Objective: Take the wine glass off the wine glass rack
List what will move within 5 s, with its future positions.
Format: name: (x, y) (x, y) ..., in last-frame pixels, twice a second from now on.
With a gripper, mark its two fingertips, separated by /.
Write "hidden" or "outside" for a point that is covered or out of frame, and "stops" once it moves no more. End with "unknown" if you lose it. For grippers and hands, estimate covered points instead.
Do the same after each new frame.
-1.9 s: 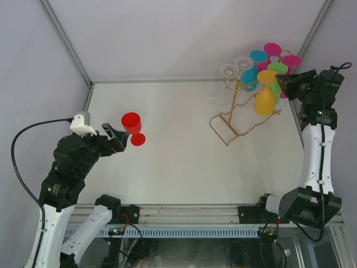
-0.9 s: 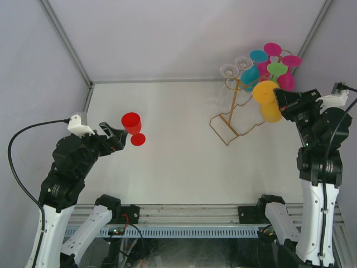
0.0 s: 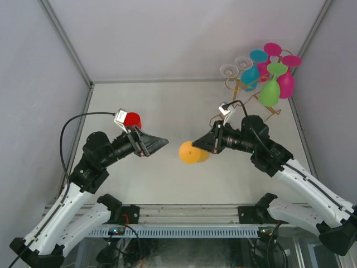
yellow wine glass: (194, 152) (187, 150) (186, 149) (186, 148) (180, 145) (173, 141) (171, 138) (171, 137) stops
robot's left gripper: (159, 139)/(167, 140) (170, 143)/(174, 146) (176, 147)/(177, 149) (178, 150)/(178, 150) (176, 151)/(176, 151) (168, 148)/(168, 148) (167, 146)/(167, 146) stops
robot's right gripper: (193, 143)/(193, 143) (188, 142)/(188, 142) (187, 142)/(187, 142) (188, 142)/(188, 142) (190, 146)/(196, 140) (183, 157)/(188, 151) (173, 154)/(177, 149) (174, 153)/(176, 150) stops

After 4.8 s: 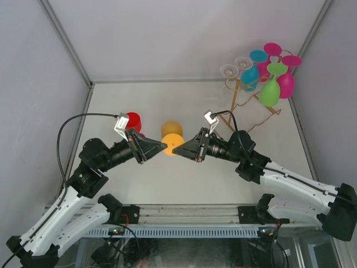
yellow wine glass: (172, 137) (177, 137) (177, 143) (171, 156) (169, 163) (168, 162) (168, 165) (166, 167) (166, 167) (165, 167) (161, 165)
robot's left gripper: (167, 144)/(167, 144) (158, 138)/(165, 144) (132, 132)/(145, 135) (131, 133)/(147, 133) (155, 143)/(167, 149) (162, 148)/(173, 155) (165, 158)/(170, 164) (166, 165)/(166, 165) (166, 165)/(166, 165) (165, 165)/(165, 165) (163, 164)/(163, 164)
robot's right gripper: (173, 150)/(173, 150) (173, 153)/(174, 153) (177, 169)/(178, 169) (181, 181)/(181, 181) (182, 182)/(182, 182) (179, 180)/(179, 179) (181, 181)/(181, 180) (181, 181)/(181, 181) (181, 181)/(181, 180) (182, 179)/(182, 177) (183, 180)/(182, 174)

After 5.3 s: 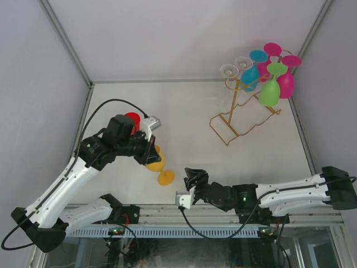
yellow wine glass: (158, 163) (157, 147) (158, 131) (157, 127) (155, 125) (153, 124) stops
robot's left gripper: (161, 159)/(161, 159) (163, 140)/(163, 140) (166, 126)/(166, 126) (166, 120)/(166, 120) (163, 118)/(163, 118) (162, 118)/(162, 118) (161, 117)/(161, 117) (161, 118)/(161, 118) (160, 118)/(160, 118) (157, 121)/(160, 121) (153, 118)/(161, 119)
robot's right gripper: (185, 177)/(185, 168) (196, 159)/(211, 148) (200, 156)/(217, 153) (197, 157)/(214, 155) stops

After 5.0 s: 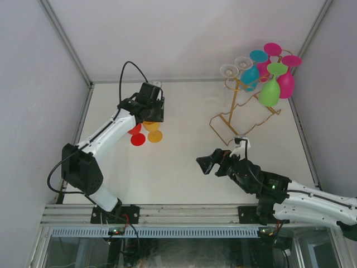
robot's left gripper: (153, 118)/(161, 118) (146, 113)/(160, 114) (117, 116)/(137, 115) (113, 128)/(132, 127) (111, 134)/(130, 132) (111, 134)/(130, 133) (111, 136)/(130, 135) stops
robot's right gripper: (198, 158)/(215, 157) (204, 153)/(222, 150) (228, 117)/(250, 117) (273, 90)/(291, 100) (286, 81)/(291, 95) (289, 68)/(295, 82) (286, 66)/(289, 76) (285, 67)/(287, 73) (285, 65)/(287, 69) (283, 68)/(284, 70) (283, 68)/(284, 71)

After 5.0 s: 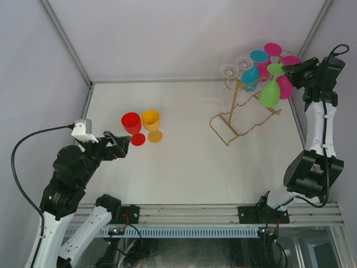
green wine glass: (272, 88) (272, 88) (272, 88) (277, 88) (280, 85) (282, 84) (284, 87) (279, 97) (261, 113) (222, 135) (195, 148)
robot's left gripper: (110, 137)/(129, 136) (110, 137)/(129, 136) (110, 137)/(129, 136) (110, 137)/(129, 136) (111, 137)/(130, 136) (111, 137)/(130, 136) (111, 137)/(130, 136) (112, 137)/(130, 135) (109, 136)/(127, 131) (114, 135)/(131, 132) (148, 135)/(159, 138)
robot's right gripper: (283, 68)/(284, 71) (284, 68)/(285, 70) (285, 68)/(285, 69) (286, 68)/(286, 69) (288, 65)/(288, 66) (291, 63)/(291, 64) (292, 67)/(292, 67) (290, 79)/(291, 79) (266, 96)/(266, 96) (217, 126)/(217, 126) (194, 139)/(194, 139)

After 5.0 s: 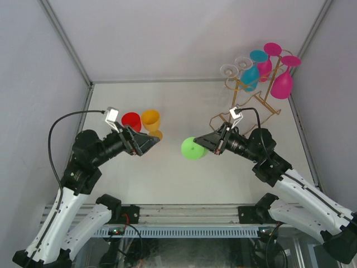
green wine glass: (195, 148) (189, 148) (185, 151) (186, 151) (186, 150) (183, 147) (181, 144) (177, 139) (175, 137) (176, 140) (177, 141)
robot's left gripper: (148, 135)/(159, 137) (169, 143)/(175, 148) (173, 143)/(179, 147) (166, 145)/(176, 150) (168, 145)/(176, 149) (177, 145)/(179, 147) (177, 147)/(177, 147) (172, 142)/(172, 142) (171, 141)/(171, 141) (171, 142)/(171, 142) (167, 139)/(173, 144)
robot's right gripper: (194, 139)/(194, 139) (190, 138)/(190, 138) (186, 142)/(186, 142) (187, 142)/(187, 142) (186, 142)/(187, 142) (186, 140)/(186, 140) (187, 143)/(189, 141) (187, 152)/(190, 149) (180, 150)/(181, 149) (177, 150)/(177, 150) (177, 154)/(177, 154)

